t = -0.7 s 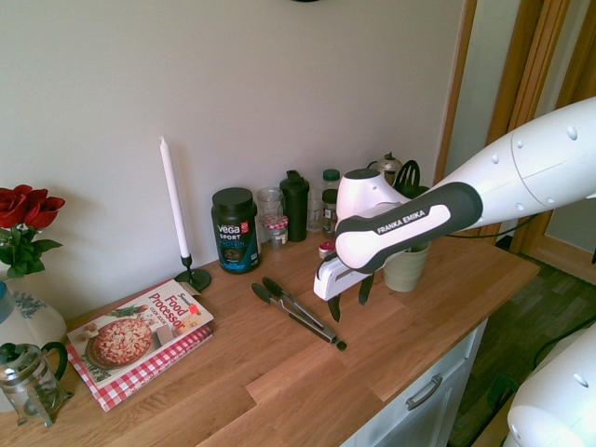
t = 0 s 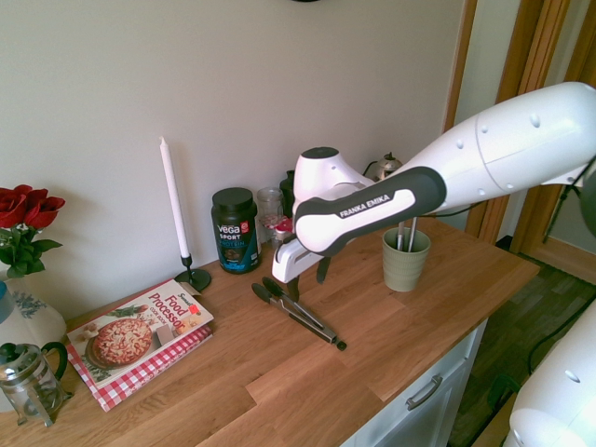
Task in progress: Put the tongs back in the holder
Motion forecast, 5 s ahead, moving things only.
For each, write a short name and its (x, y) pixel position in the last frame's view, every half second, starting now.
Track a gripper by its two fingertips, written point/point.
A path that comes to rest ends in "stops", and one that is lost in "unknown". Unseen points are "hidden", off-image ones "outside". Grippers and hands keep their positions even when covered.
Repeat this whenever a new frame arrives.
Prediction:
metal tongs with black tips: (294, 310) (294, 310) (295, 310) (296, 312) (298, 314) (307, 283) (315, 252) (337, 215) (396, 183) (410, 201) (404, 217)
robot gripper: (296, 302)/(320, 284) (279, 312)/(302, 294) (264, 320)/(287, 302) (269, 318)/(284, 306) (274, 316)/(281, 309) (285, 280)/(293, 275) (297, 245)/(304, 240) (322, 202)/(329, 197) (386, 164)/(392, 161) (404, 185)/(411, 182) (398, 202)/(408, 197)

